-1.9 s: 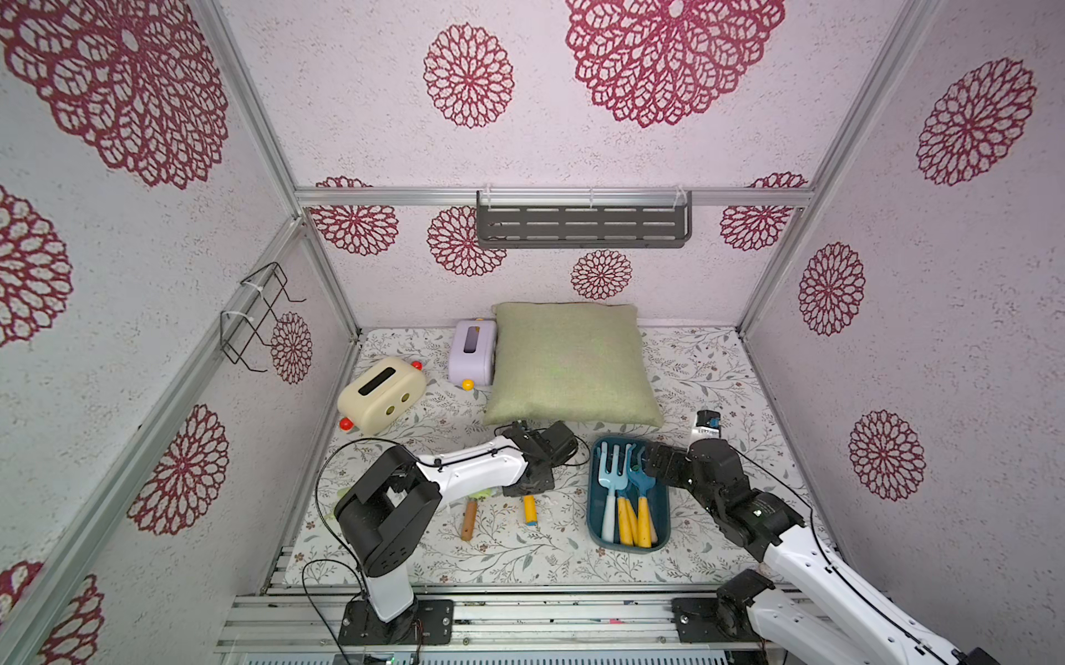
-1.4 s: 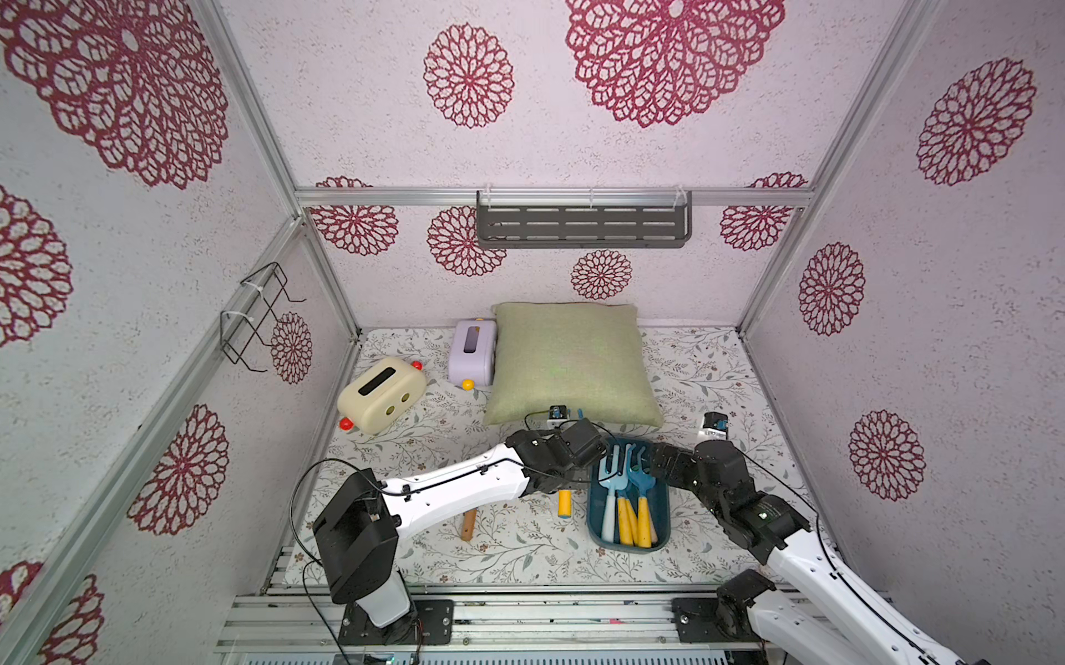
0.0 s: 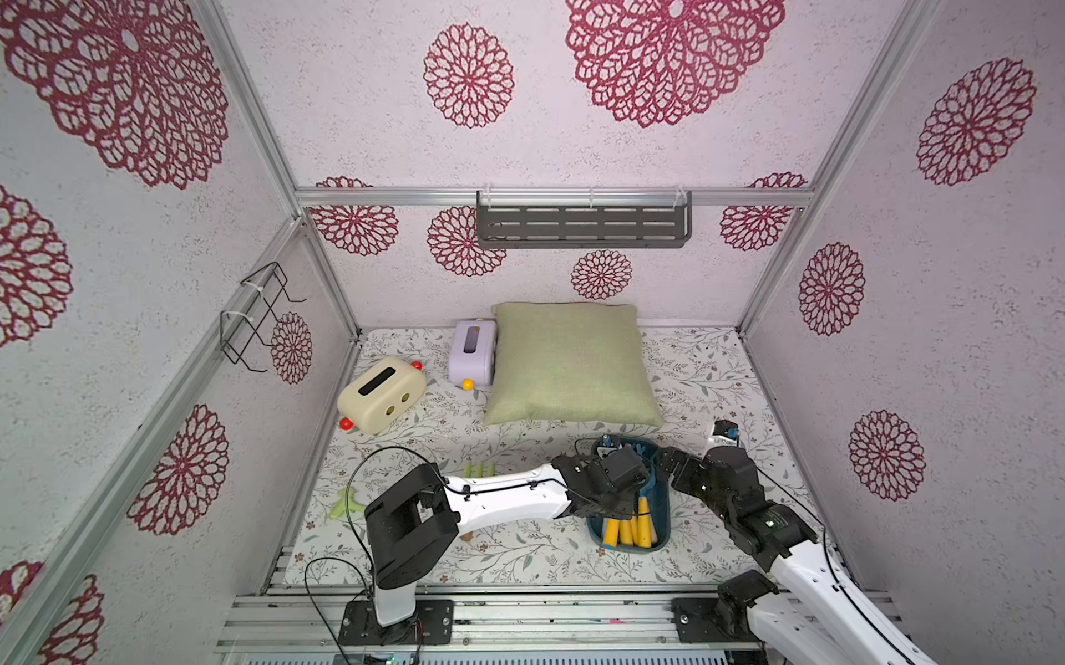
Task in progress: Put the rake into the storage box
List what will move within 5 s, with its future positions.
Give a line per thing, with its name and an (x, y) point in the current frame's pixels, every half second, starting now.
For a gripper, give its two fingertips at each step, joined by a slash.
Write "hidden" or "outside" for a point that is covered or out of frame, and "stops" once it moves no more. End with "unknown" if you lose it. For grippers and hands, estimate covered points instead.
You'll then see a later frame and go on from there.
green fork with wooden handle: (473, 500) (473, 500) (473, 500) (473, 500) (473, 500) (472, 501) (474, 501) (490, 498) (518, 496) (550, 493) (589, 486)
robot's left gripper: (615, 502)/(624, 503) (612, 495)/(622, 496) (601, 490)/(625, 493) (545, 476)/(591, 478) (474, 494)/(519, 486) (443, 524)/(481, 509) (463, 520)/(483, 513) (478, 511)/(489, 508) (513, 502)/(524, 501) (542, 502)/(554, 502) (581, 495)/(593, 495)
robot's right gripper: (658, 452)/(698, 466) (658, 451)/(698, 466) (655, 455)/(694, 470) (642, 456)/(677, 465) (610, 469)/(642, 471) (632, 461)/(672, 467) (639, 458)/(680, 465) (640, 457)/(682, 465) (641, 459)/(682, 468) (645, 451)/(684, 464) (653, 444)/(692, 460)

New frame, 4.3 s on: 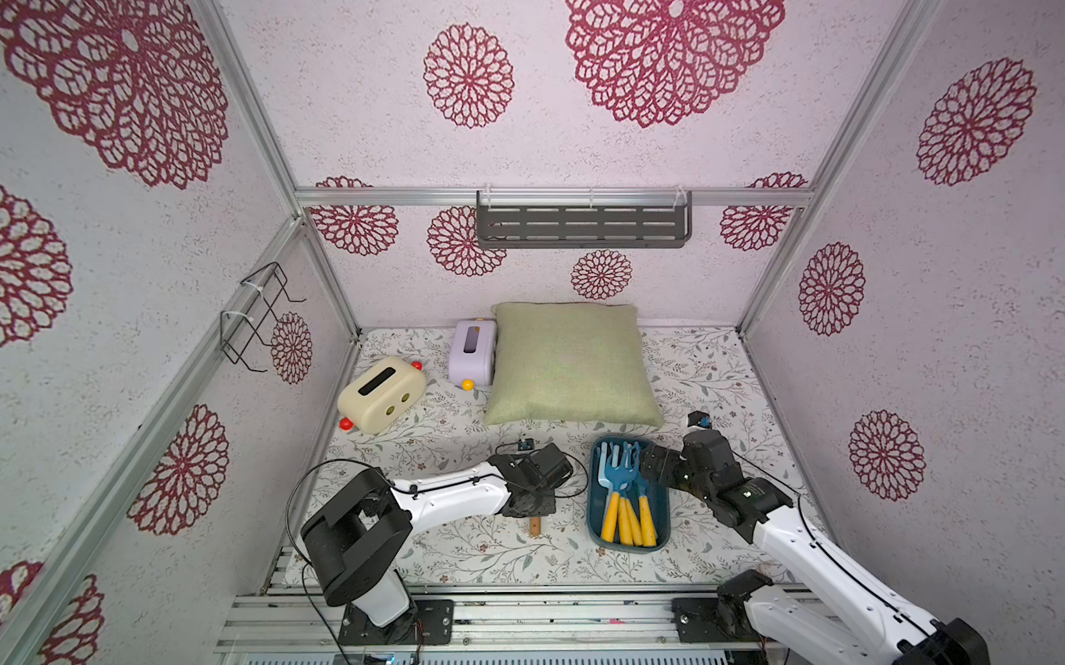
green fork with wooden handle: (534, 495) (573, 489) (610, 483) (633, 484) (639, 494) (641, 505) stops
robot's left gripper: (531, 504)/(542, 504) (563, 499)/(575, 499) (599, 493)/(611, 493) (625, 492)/(637, 492) (632, 498)/(644, 499) (614, 502)/(642, 503) (523, 476)/(563, 470) (405, 496)/(442, 462) (374, 514)/(398, 470) (370, 511)/(387, 475) (377, 501)/(390, 475)
robot's right gripper: (641, 454)/(681, 465) (648, 446)/(687, 461) (659, 447)/(698, 464) (663, 446)/(701, 463) (663, 450)/(700, 467) (658, 450)/(694, 466) (612, 447)/(642, 449) (572, 453)/(599, 444) (536, 468)/(564, 448) stops

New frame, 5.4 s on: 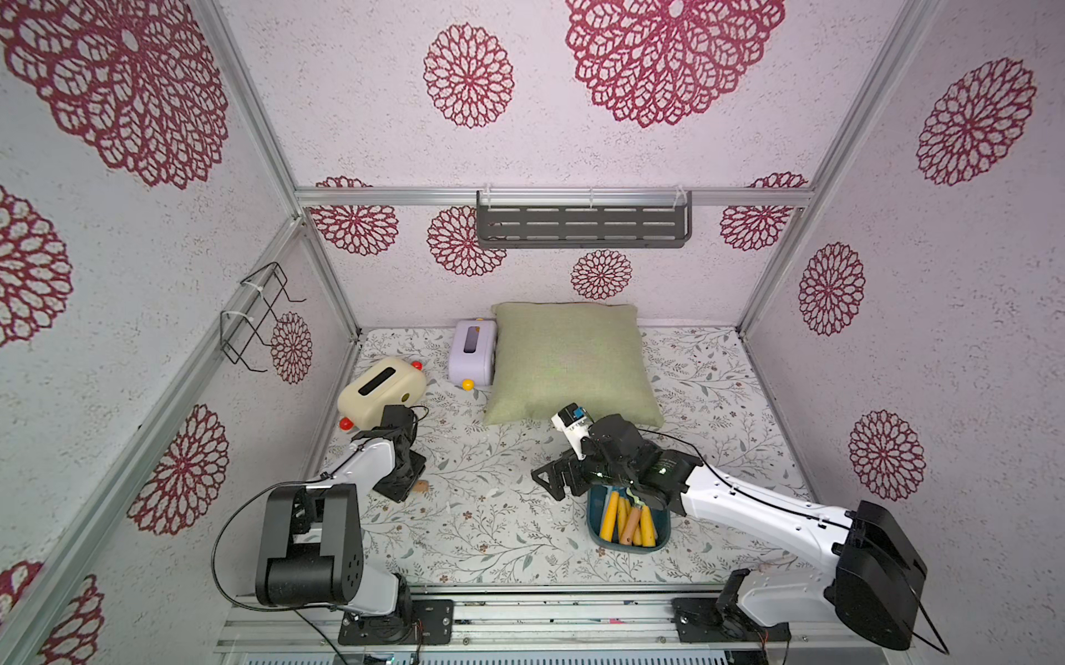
green rake with wooden handle: (394, 477) (415, 471) (475, 473) (546, 461) (610, 473) (629, 485) (625, 497) stops
robot's left gripper: (402, 493)/(412, 479) (417, 496)/(427, 483) (466, 500)/(475, 493) (540, 481)/(552, 478) (593, 498)/(606, 500) (613, 508)/(625, 511) (615, 515)/(628, 518) (612, 512)/(636, 517) (564, 472)/(612, 479) (461, 417)/(508, 410) (390, 426)/(433, 414)
robot's right gripper: (533, 476)/(564, 456) (550, 483)/(581, 462) (564, 479)/(598, 460) (621, 453)/(658, 456) (651, 450)/(690, 461) (656, 454)/(695, 465) (655, 457)/(694, 468) (653, 458)/(691, 469) (657, 450)/(694, 454) (646, 424)/(690, 420) (696, 418)/(740, 427)

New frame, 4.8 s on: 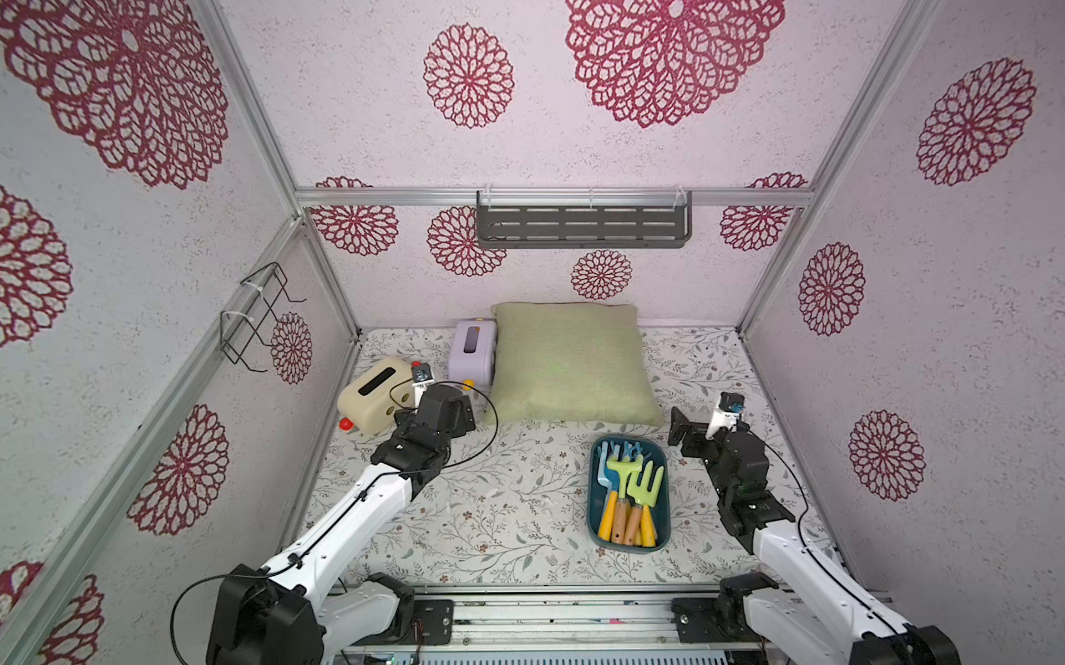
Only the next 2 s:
robot's left gripper: (415, 412)/(460, 402) (370, 432)/(414, 419) (364, 426)/(406, 414) (370, 408)/(412, 400) (371, 409)/(412, 401)
robot's right gripper: (673, 409)/(718, 413) (701, 428)/(745, 440) (705, 423)/(749, 435) (684, 409)/(728, 413) (681, 415)/(724, 418)

